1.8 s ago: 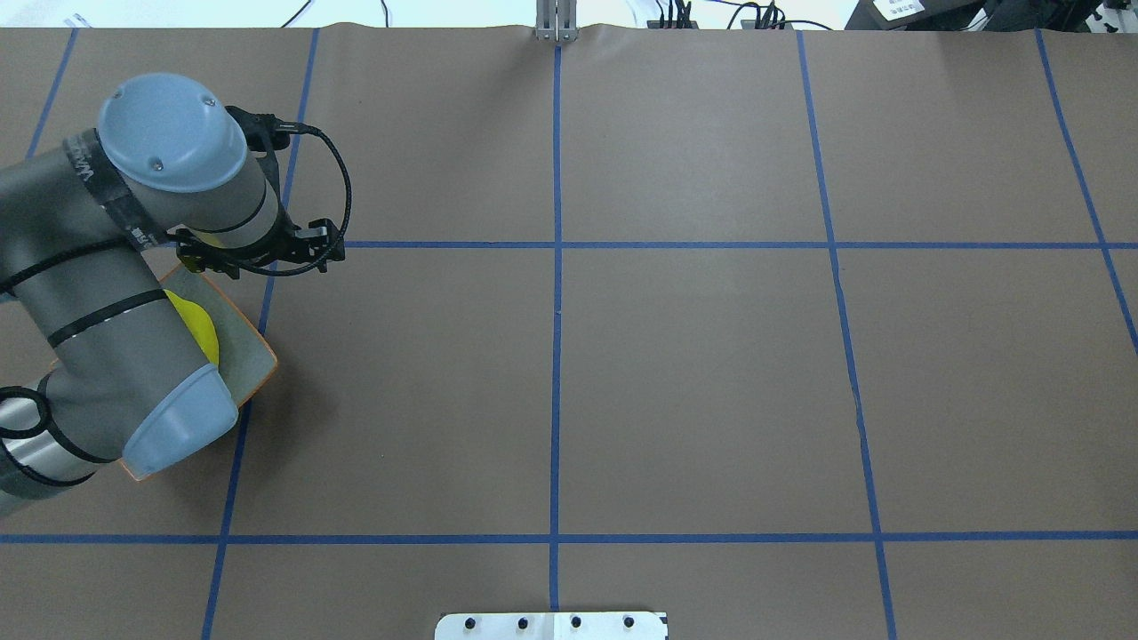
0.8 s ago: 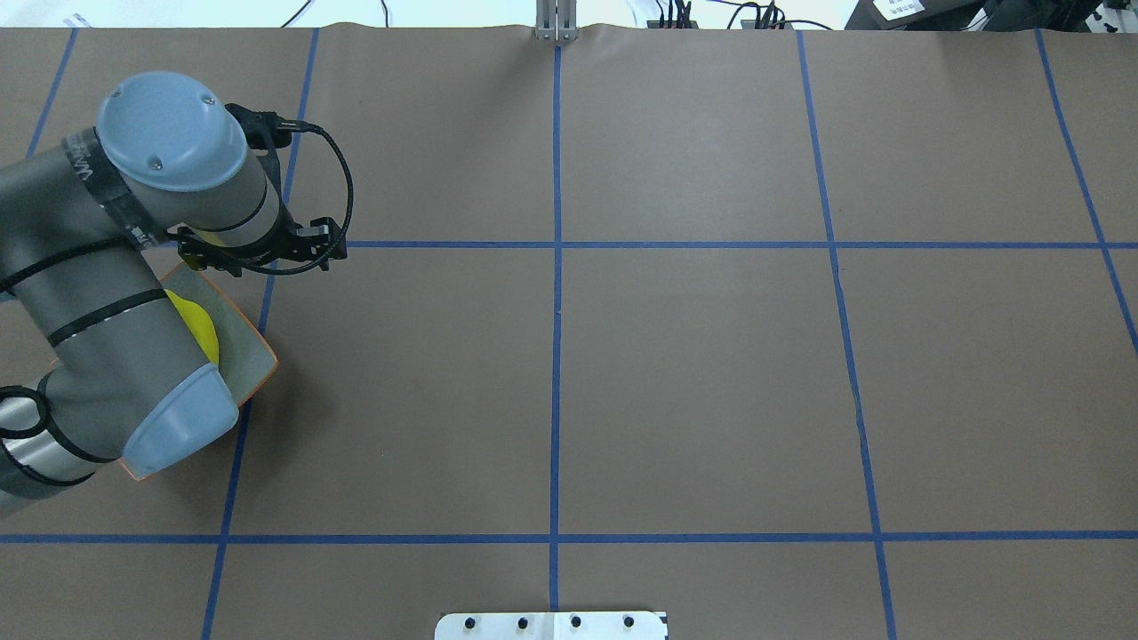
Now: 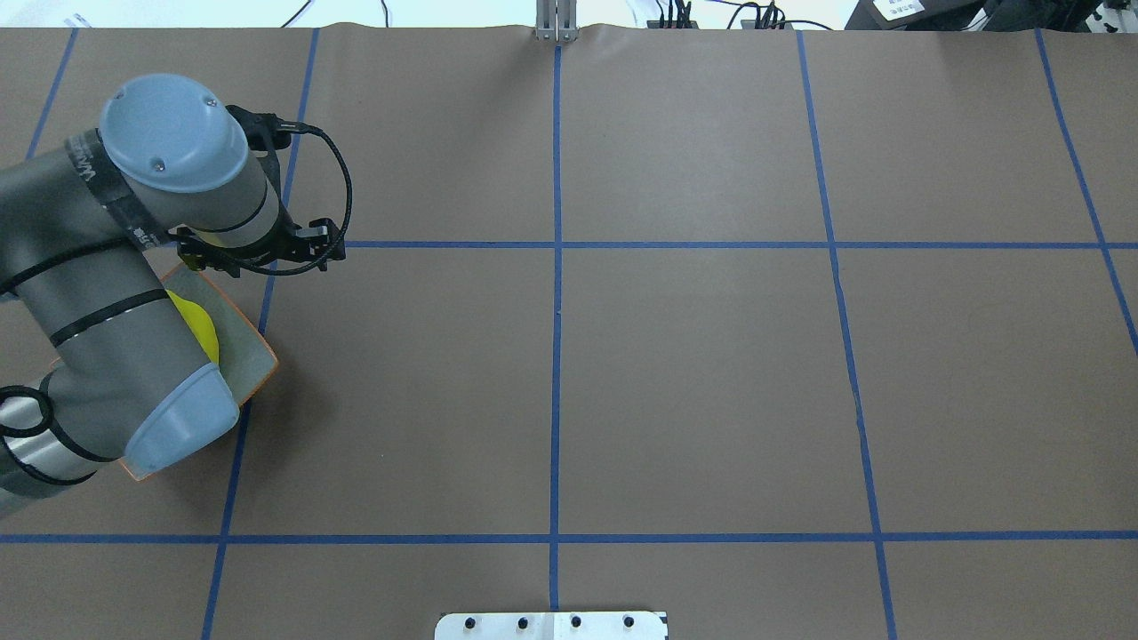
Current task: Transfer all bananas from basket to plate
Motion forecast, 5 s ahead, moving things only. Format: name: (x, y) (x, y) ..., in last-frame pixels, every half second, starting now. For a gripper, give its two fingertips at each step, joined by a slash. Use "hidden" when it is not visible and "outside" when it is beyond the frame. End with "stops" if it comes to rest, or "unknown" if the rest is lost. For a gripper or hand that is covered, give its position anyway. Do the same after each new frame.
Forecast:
yellow banana: hidden hidden hidden hidden (1110, 167) (1006, 184) (878, 217) (796, 255) (714, 292) (689, 298) (685, 296)
robot's left gripper: (242, 270)/(321, 265) (249, 268)/(327, 262) (264, 261)/(340, 252) (324, 239)/(395, 216) (449, 246)/(512, 214) (541, 267)/(599, 223) (577, 274)/(633, 226) (624, 263)/(681, 208) (639, 259)/(696, 205) (650, 268)/(709, 217) (652, 276)/(711, 225)
robot's right gripper: outside outside outside outside outside (1007, 211)/(1024, 219) (834, 247)/(853, 255) (750, 284)/(770, 290) (709, 325)/(729, 329) (681, 333)/(701, 336) (676, 327)/(696, 330)

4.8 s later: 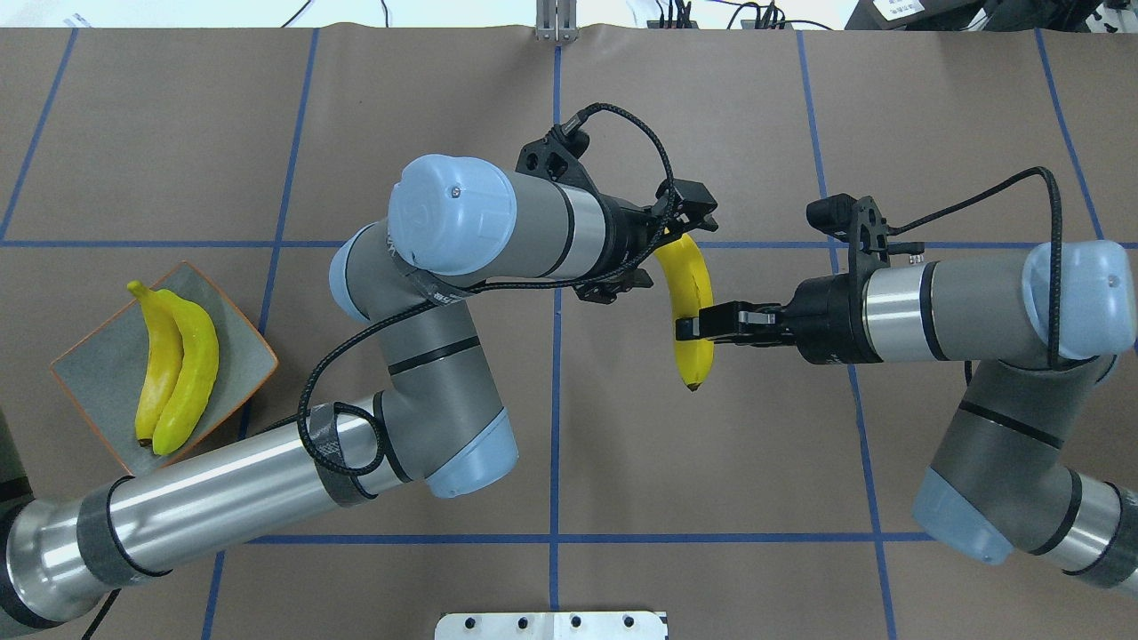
yellow banana: (686, 297) (681, 294) (678, 289) (598, 304) (512, 322) hidden hidden hidden hidden hidden hidden
robot's left gripper: (651, 275)/(710, 224) (655, 277)/(712, 227) (671, 267)/(698, 243) (638, 273)/(664, 252) (483, 300)/(511, 289) (331, 304)/(365, 304) (218, 311)/(255, 319) (203, 342)/(238, 351) (199, 350)/(234, 359) (193, 346)/(229, 356) (179, 334)/(254, 356)
robot's right gripper: (679, 329)/(699, 333) (665, 323)/(686, 326) (663, 320)/(689, 324) (711, 307)/(761, 316) (768, 282)/(817, 295) (780, 266)/(830, 282) stops

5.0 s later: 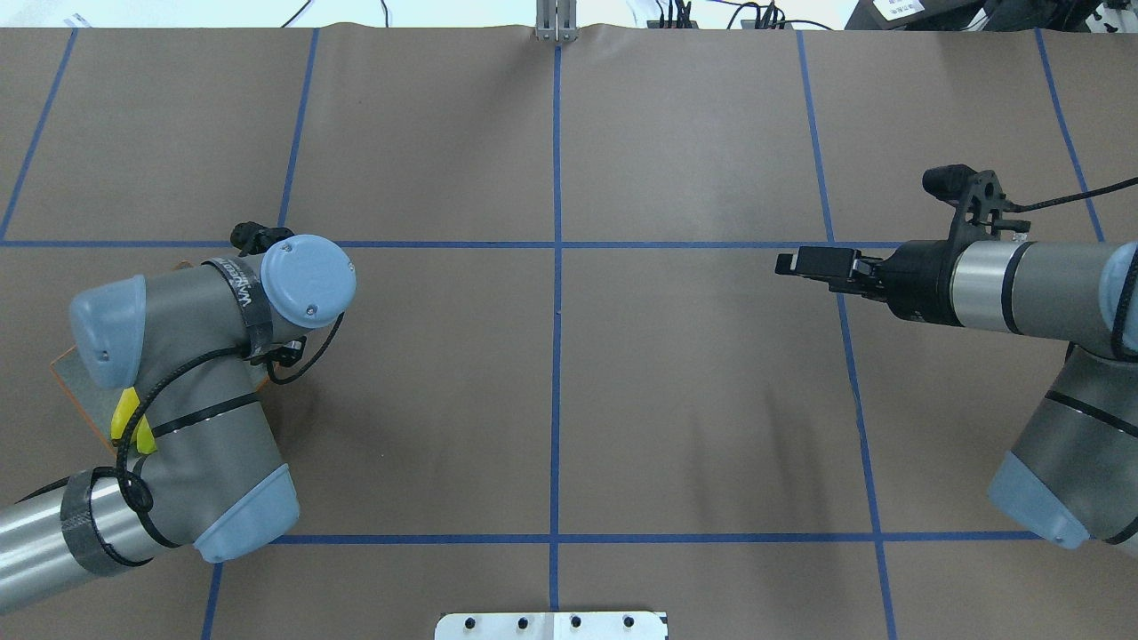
robot's left gripper: (178, 336)/(252, 357) (208, 301)/(290, 321) (290, 294)/(370, 308) (327, 284)/(406, 292) (332, 273)/(410, 278) (324, 278)/(402, 282) (317, 282)/(395, 286) stops
robot's right gripper: (780, 264)/(830, 281) (789, 258)/(839, 275) (914, 243)/(967, 261) (1116, 245)/outside outside outside outside outside outside outside outside

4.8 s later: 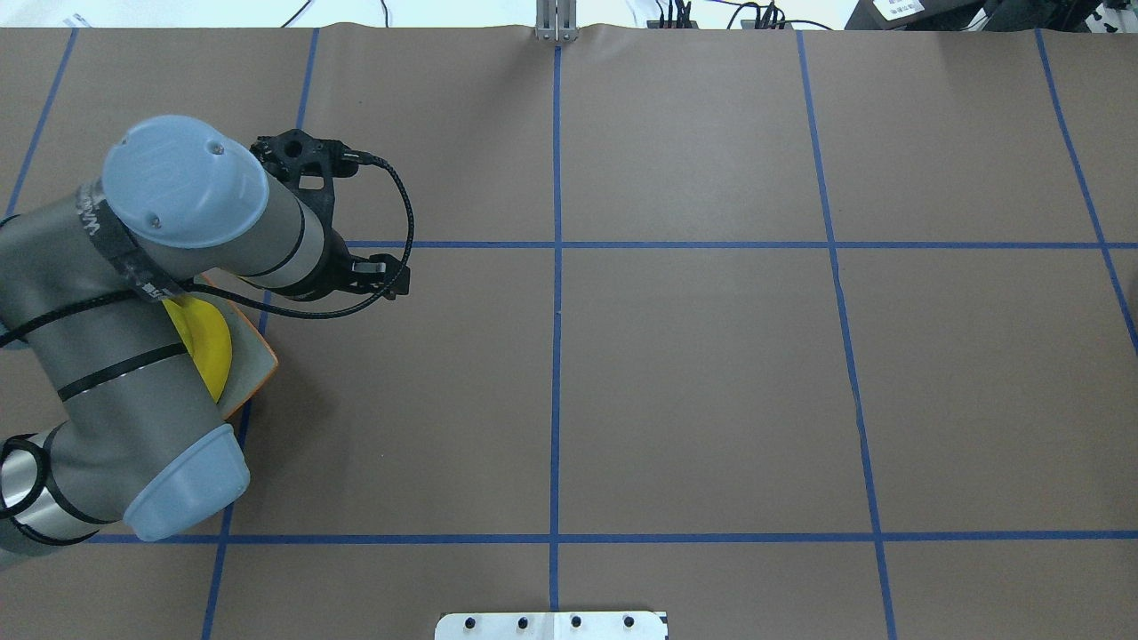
long yellow banana: hidden hidden (1106, 187) (954, 192) (793, 201) (691, 236) (667, 256) (650, 266) (638, 273) (632, 275) (586, 279)
robot's left gripper: (313, 287)/(390, 291) (332, 286)/(409, 287) (399, 271)/(468, 260) (481, 285)/(550, 274) (550, 310)/(624, 303) (595, 323)/(673, 319) (598, 323)/(675, 319) (607, 320)/(684, 316) (618, 320)/(681, 316) (632, 320)/(665, 318) (587, 323)/(618, 322)
robot's right gripper: outside outside (1100, 176)/(1121, 179) (913, 174)/(934, 178) (777, 189)/(801, 195) (682, 220)/(709, 230) (651, 244)/(679, 255) (635, 252)/(663, 262) (629, 253)/(657, 262) (628, 247)/(666, 259) (677, 216)/(738, 239)

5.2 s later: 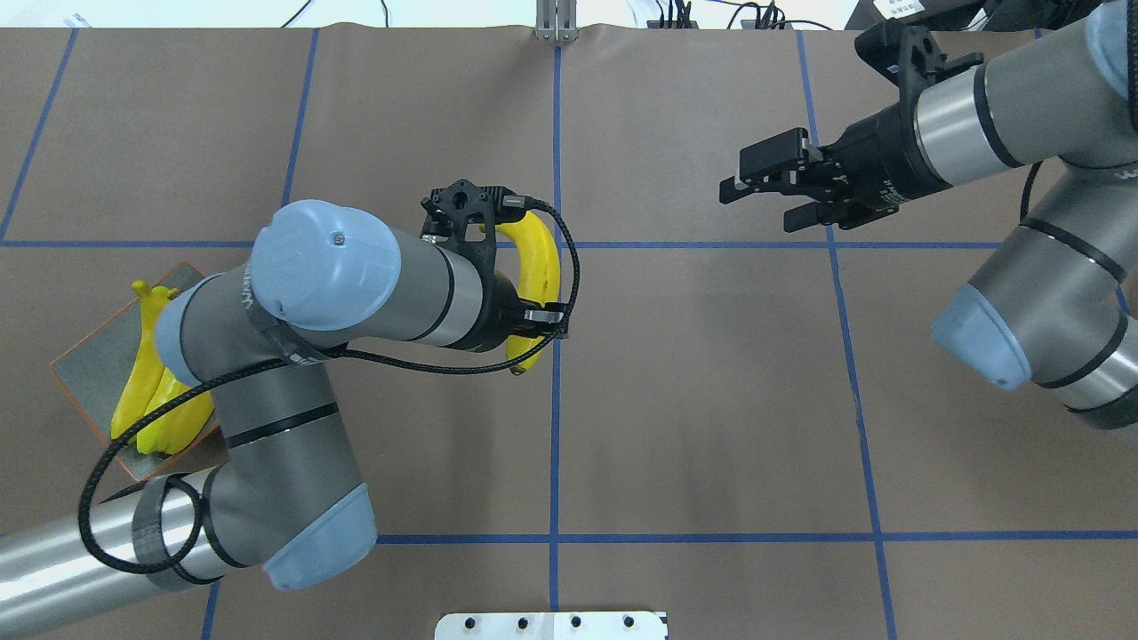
long yellow banana: (535, 281) (406, 272) (262, 270) (131, 270) (97, 291) (100, 342) (98, 345) (106, 356) (110, 369) stops
robot's left gripper: (531, 327)/(561, 329) (399, 319)/(431, 323) (219, 309)/(254, 320) (58, 323)/(95, 339) (32, 365)/(62, 385) (36, 385)/(63, 406) (31, 387)/(58, 408) (21, 382)/(68, 419) (47, 366)/(117, 415) (132, 320)/(211, 366) (201, 267)/(286, 298)
robot's right gripper: (726, 197)/(784, 223) (802, 193)/(857, 219) (816, 190)/(870, 214) (817, 193)/(872, 215) (817, 194)/(872, 215) (814, 198)/(870, 219) (813, 199)/(868, 220) (811, 199)/(867, 219) (811, 198)/(865, 218) (818, 194)/(873, 215) (890, 188)/(948, 204)

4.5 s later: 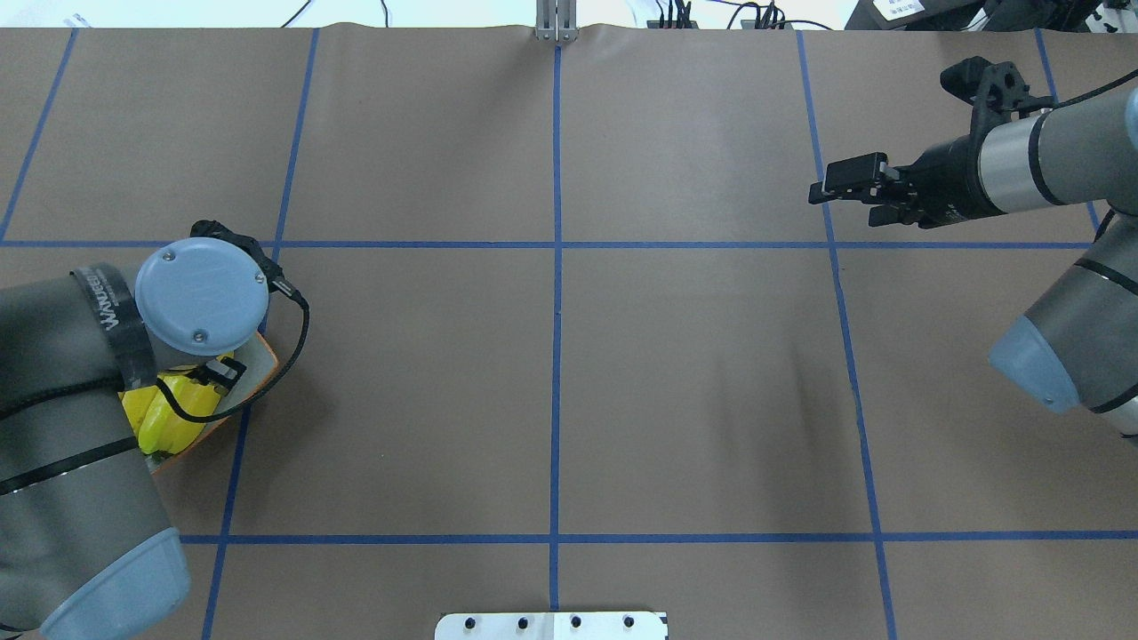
robot's left gripper: (140, 317)/(219, 362) (202, 260)/(287, 289) (157, 166)/(239, 185) (44, 147)/(116, 165) outside/(45, 194) outside/(21, 202) stops
robot's right gripper: (821, 193)/(877, 214) (898, 188)/(957, 203) (990, 176)/(1058, 183) (1098, 198)/outside outside outside stops

